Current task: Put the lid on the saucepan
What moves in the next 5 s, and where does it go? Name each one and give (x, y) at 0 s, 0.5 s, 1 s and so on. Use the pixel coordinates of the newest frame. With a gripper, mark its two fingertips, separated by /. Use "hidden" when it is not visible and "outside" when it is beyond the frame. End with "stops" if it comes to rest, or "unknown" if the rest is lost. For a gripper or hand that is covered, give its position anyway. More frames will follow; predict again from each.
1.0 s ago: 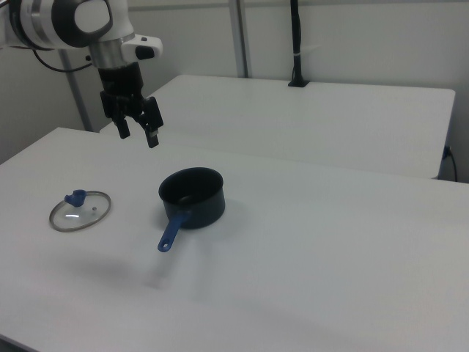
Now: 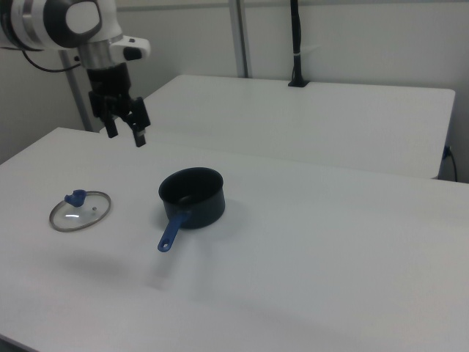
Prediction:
glass lid with blue knob: (80, 210) (80, 210) (80, 210) (80, 210) (80, 210) (80, 208) (80, 204) (80, 196) (82, 176) (136, 167) (181, 168)
gripper: (142, 145)/(116, 137) (95, 154)/(75, 143) (78, 183)/(61, 173) (84, 200)/(68, 191) (82, 203)/(67, 193) (84, 202)/(71, 194) (84, 203)/(74, 197) (81, 185)/(71, 179) (74, 163)/(64, 157) (140, 155)/(131, 147) (199, 161)/(191, 152)

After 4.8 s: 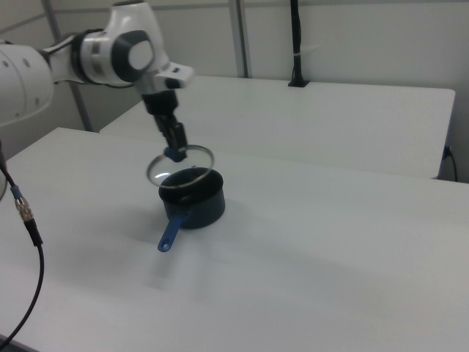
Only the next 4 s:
glass lid with blue knob: (180, 166) (183, 172) (185, 178) (187, 183) (189, 183) stops
gripper: (184, 159)/(176, 150) (192, 170)/(184, 162) (190, 174)/(181, 166) (193, 177)/(184, 168) (195, 177)/(186, 169) (196, 178)/(186, 169) (188, 162)/(172, 149) (143, 155)/(121, 148) (146, 159)/(123, 153)

